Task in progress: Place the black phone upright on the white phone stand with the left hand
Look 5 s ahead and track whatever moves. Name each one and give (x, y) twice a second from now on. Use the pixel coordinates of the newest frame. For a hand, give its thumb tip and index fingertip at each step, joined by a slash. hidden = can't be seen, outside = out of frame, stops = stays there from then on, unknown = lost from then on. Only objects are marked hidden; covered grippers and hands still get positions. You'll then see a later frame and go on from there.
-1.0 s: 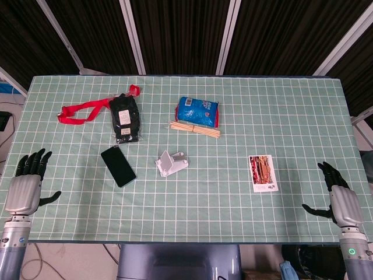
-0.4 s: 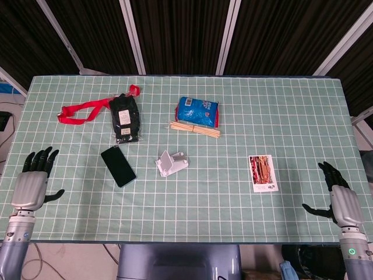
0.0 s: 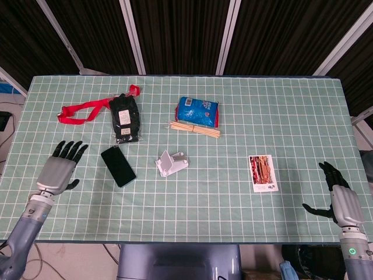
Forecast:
black phone: (119, 166) (119, 166) (119, 166) (119, 166) (119, 167) (119, 168) (120, 166) (128, 161) (141, 157) (151, 155) (157, 155)
left robot hand: (78, 180)/(87, 145) (95, 173)/(113, 145) (106, 179)/(124, 153) (110, 179)/(128, 156) (111, 178)/(129, 156) (112, 178)/(128, 158) (113, 176)/(128, 156) (123, 171)/(133, 148) (142, 170)/(145, 144) (155, 167)/(151, 143) (160, 169)/(157, 147)

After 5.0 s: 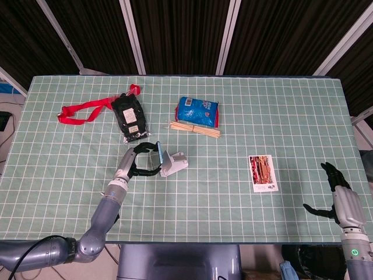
black phone: (157, 155) (166, 155) (165, 154) (164, 154) (166, 155) (166, 155) (166, 156) (166, 156) (169, 155) stops
left robot hand: (160, 169)/(157, 147) (167, 169)/(163, 148) (167, 168)/(163, 148) (165, 168)/(162, 147) (167, 168)/(164, 148) (168, 168)/(164, 148) (168, 169)/(166, 149) (167, 170)/(166, 150) (163, 170)/(159, 144) (150, 176)/(145, 144) (132, 180)/(128, 143)

